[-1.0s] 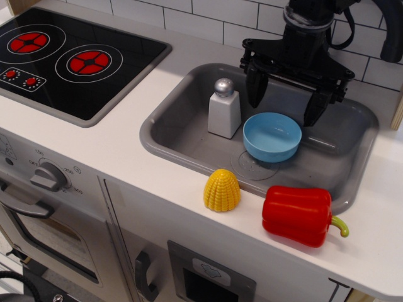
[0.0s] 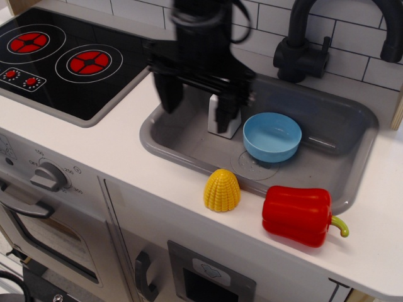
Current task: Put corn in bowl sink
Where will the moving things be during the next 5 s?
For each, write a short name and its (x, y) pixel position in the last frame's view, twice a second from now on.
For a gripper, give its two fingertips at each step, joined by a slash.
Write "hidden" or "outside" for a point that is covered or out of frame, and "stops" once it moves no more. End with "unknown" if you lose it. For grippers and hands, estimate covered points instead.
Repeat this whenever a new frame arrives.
yellow toy corn: (222, 191) (222, 191) (222, 191) (221, 190) (217, 189) (210, 178) (233, 123) (261, 118) (275, 116) (272, 125) (273, 139)
black robot gripper: (169, 113)/(222, 133) (170, 142)/(223, 163) (186, 165)/(240, 184) (190, 180)/(243, 200) (184, 191)/(237, 208) (187, 183)/(229, 195) (212, 131)/(254, 136) (242, 126)/(281, 130) (258, 124)/(293, 126) (255, 132)/(290, 134) (251, 137)/(293, 139)

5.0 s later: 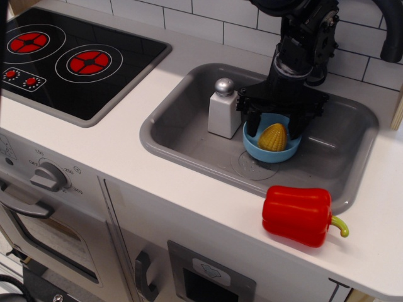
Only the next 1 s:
black robot gripper: (251, 137)/(293, 139) (253, 133)/(299, 134) (256, 116)/(306, 120)

